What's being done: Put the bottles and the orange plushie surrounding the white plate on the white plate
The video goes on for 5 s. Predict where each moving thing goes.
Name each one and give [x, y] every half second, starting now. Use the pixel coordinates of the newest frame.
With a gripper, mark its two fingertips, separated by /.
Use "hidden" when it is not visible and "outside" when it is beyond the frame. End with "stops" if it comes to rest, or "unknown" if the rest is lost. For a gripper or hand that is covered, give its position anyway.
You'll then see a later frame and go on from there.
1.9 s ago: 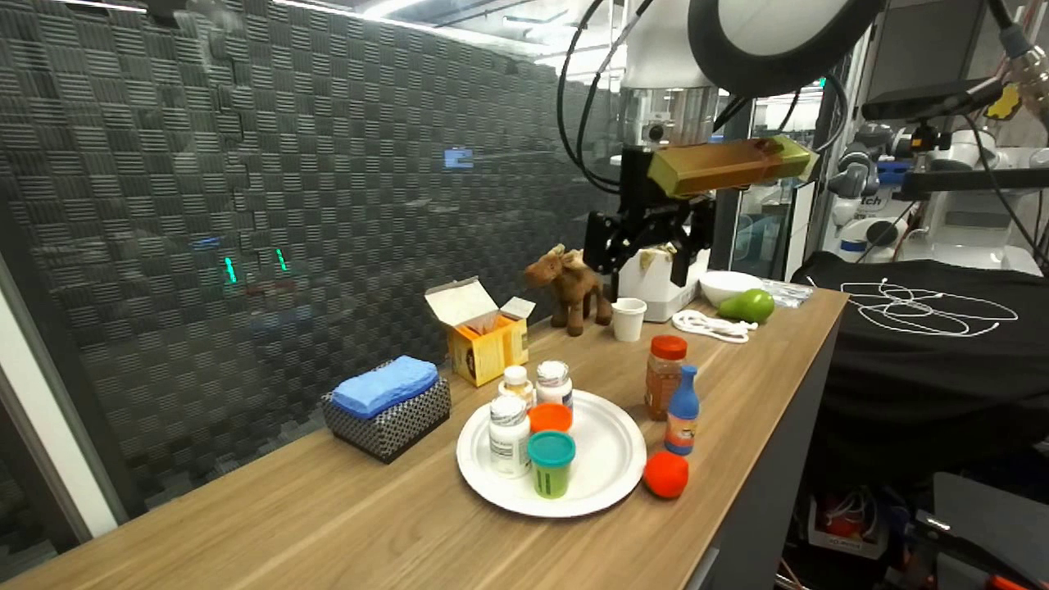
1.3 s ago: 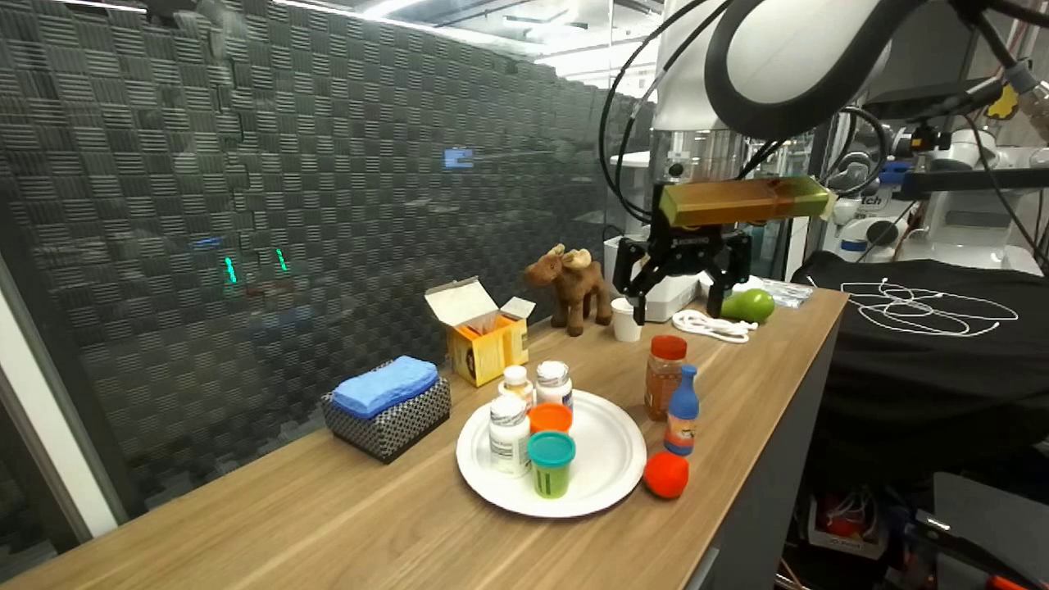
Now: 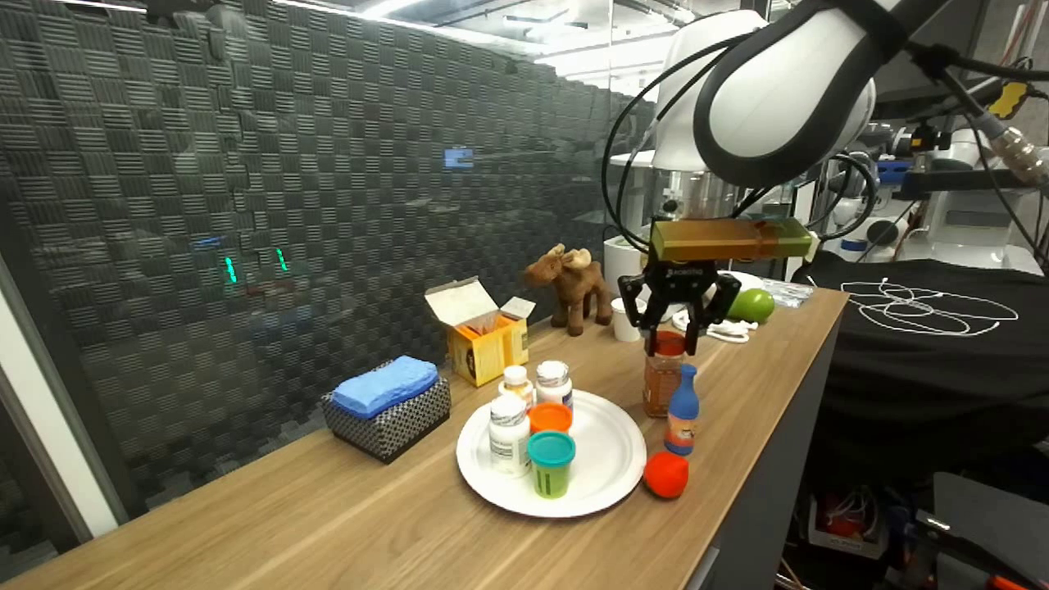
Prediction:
spice jar with red lid: [662, 375] [643, 343] [608, 349] [606, 383] [596, 395] [593, 403] stops
gripper: [687, 353]/[653, 354] [665, 319]/[632, 323] [631, 327]/[597, 333] [630, 360]/[595, 366] [623, 371]/[588, 378] [611, 375]/[578, 384] [629, 342]/[569, 361] [688, 331]/[624, 353] [727, 351]/[660, 370] [730, 348]/[660, 358] [729, 368]/[660, 375]

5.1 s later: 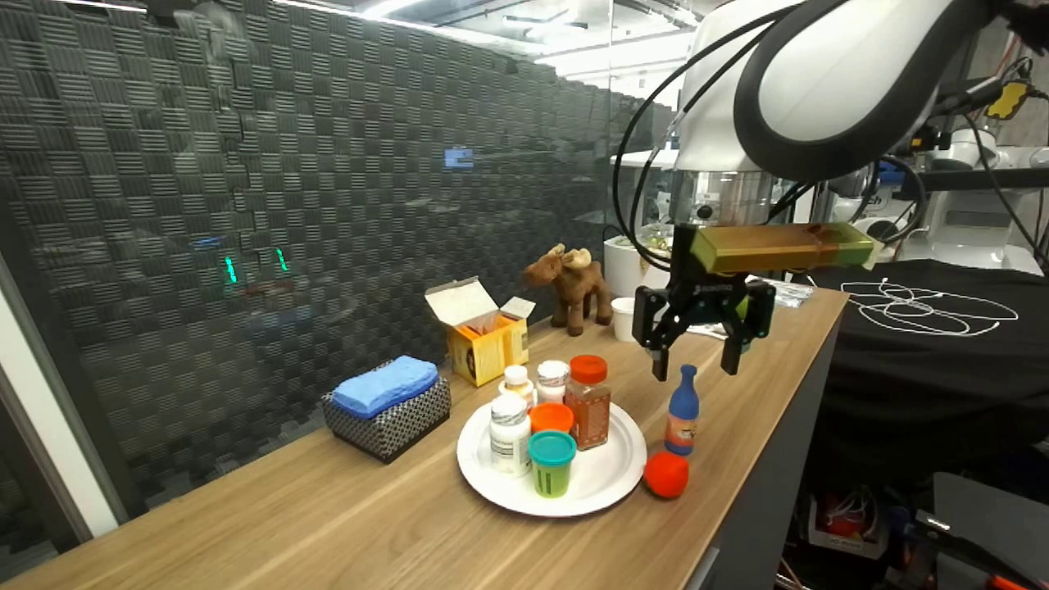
blue toy bottle: [682, 413] [683, 411] [663, 397] [640, 382] [629, 388] [622, 419] [614, 429] [606, 430] [606, 422] stops
gripper: [727, 371]/[662, 378] [704, 385]/[681, 388] [697, 379]/[682, 381] [661, 354]/[646, 357] [646, 359]/[631, 363] [638, 387]/[624, 391] [625, 400]/[611, 405] [623, 401]/[610, 407] [628, 393]/[607, 406] [641, 373]/[590, 404] [663, 371]/[603, 403]

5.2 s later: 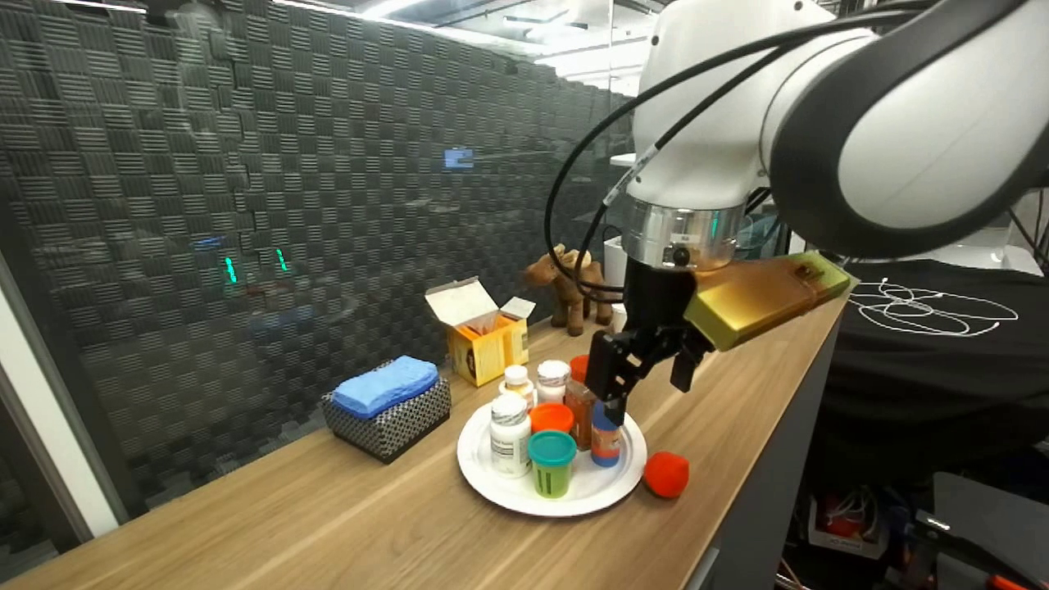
orange-red round plushie: [665, 475] [665, 475] [665, 475] [665, 475] [667, 475] [665, 474] [653, 473] [636, 472] [620, 470] [602, 460] [588, 454]
gripper: [676, 388]/[616, 419] [699, 419]/[640, 452] [716, 450]/[658, 485] [710, 460]/[655, 497] [683, 457]/[637, 491] [675, 468]/[648, 488] [658, 443]/[629, 462] [649, 461]/[620, 484] [629, 458]/[601, 481] [616, 451]/[586, 474] [628, 442]/[574, 485]

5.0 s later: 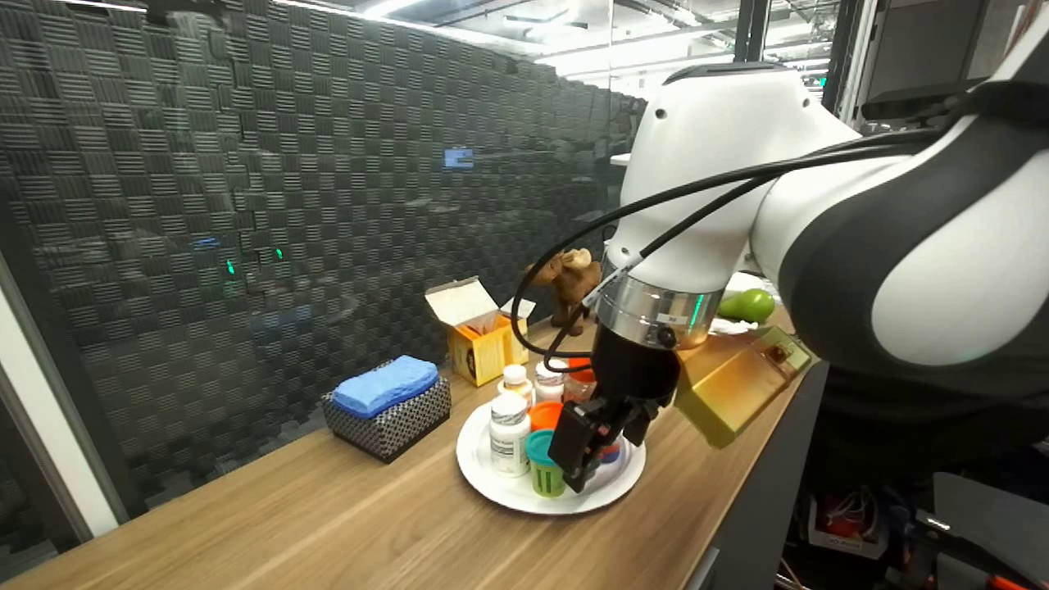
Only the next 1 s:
gripper: [628, 442]/[574, 485] [644, 424]/[589, 469] [666, 229]/[612, 249]

